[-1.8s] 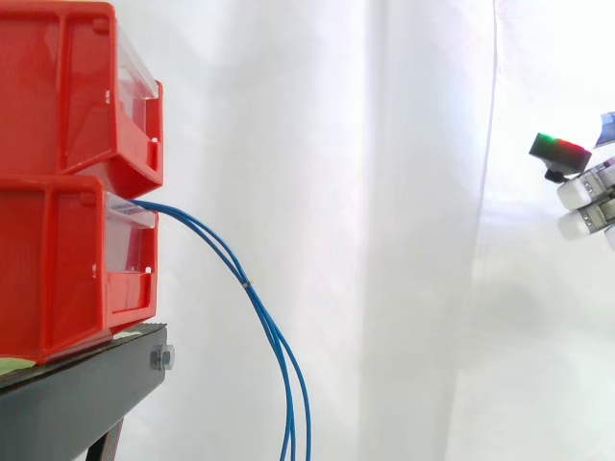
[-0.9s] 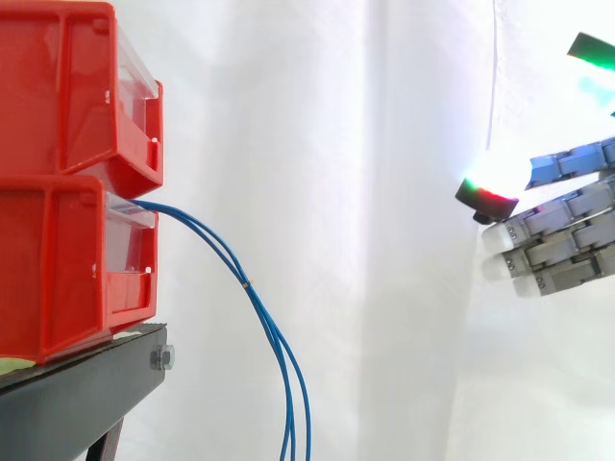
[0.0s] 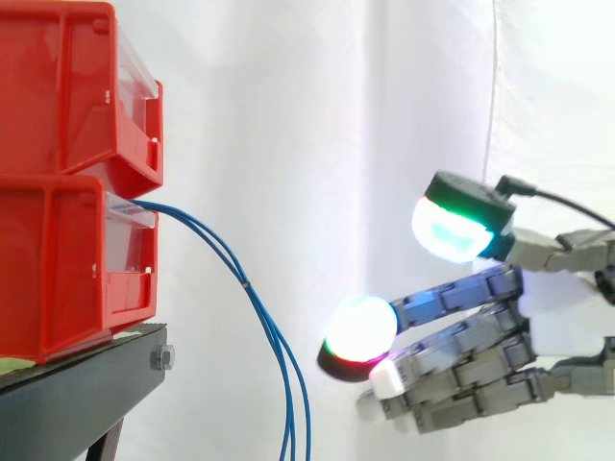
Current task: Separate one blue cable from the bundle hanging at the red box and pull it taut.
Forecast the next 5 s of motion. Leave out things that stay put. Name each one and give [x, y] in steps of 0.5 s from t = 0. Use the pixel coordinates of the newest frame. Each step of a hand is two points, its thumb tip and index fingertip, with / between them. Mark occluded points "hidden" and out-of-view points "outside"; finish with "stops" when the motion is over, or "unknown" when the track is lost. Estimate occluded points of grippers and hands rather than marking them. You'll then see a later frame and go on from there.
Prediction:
blue cable with small band: [258, 302] [258, 302] [258, 302] [258, 302] [258, 302] [259, 302] [263, 303] [273, 301] [282, 295] [291, 290] [295, 288]
plain blue cable: [255, 300] [255, 300] [255, 300] [255, 300] [253, 299] [252, 298] [252, 297] [259, 294] [270, 287] [281, 279] [286, 275]
plain blue cable: [253, 301] [253, 301] [253, 301] [253, 301] [251, 301] [250, 300] [250, 299] [257, 295] [267, 288] [278, 280] [283, 276]
five-fingered robot hand: [432, 229]/[348, 333] [410, 257]/[328, 364] [386, 288]/[304, 396] [354, 324]/[265, 437] [345, 311]/[251, 429] [337, 304]/[239, 420] [329, 299]/[230, 407] [319, 289]/[234, 378] [313, 281]/[239, 355] [307, 273]/[244, 332] [309, 249]/[255, 319]

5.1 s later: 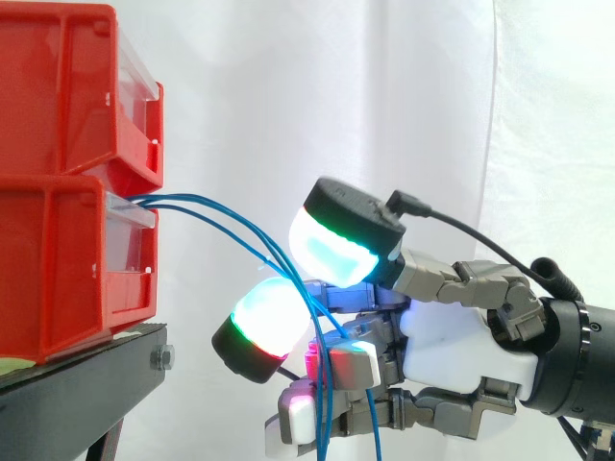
blue cable with small band: [296, 287] [310, 273] [314, 271] [318, 269] [316, 270] [312, 272] [303, 275] [299, 277] stops
plain blue cable: [287, 274] [304, 268] [309, 264] [314, 261] [305, 260] [275, 279] [264, 286] stops
plain blue cable: [283, 275] [299, 269] [286, 273] [274, 277] [268, 281] [261, 287] stops
five-fingered robot hand: [307, 248]/[258, 317] [311, 249]/[278, 297] [319, 232]/[294, 297] [326, 215]/[310, 298] [330, 243]/[314, 299] [343, 217]/[299, 298] [336, 214]/[275, 309] [330, 228]/[259, 323] [335, 238]/[268, 325] [326, 229]/[260, 307] [314, 237]/[258, 301]

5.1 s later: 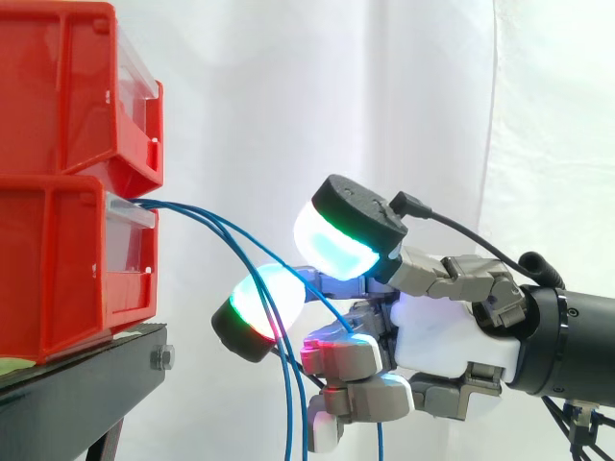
blue cable with small band: [300, 278] [307, 276] [312, 274] [314, 274] [310, 279] [293, 312] [285, 328] [298, 332] [325, 337] [349, 302] [355, 281]
five-fingered robot hand: [311, 241]/[258, 301] [311, 242]/[267, 297] [306, 245]/[277, 295] [302, 246]/[283, 294] [306, 254]/[287, 303] [312, 304]/[295, 358] [318, 330]/[303, 385] [342, 341]/[332, 399] [408, 366]/[408, 424] [446, 330]/[443, 384] [459, 311]/[454, 364]

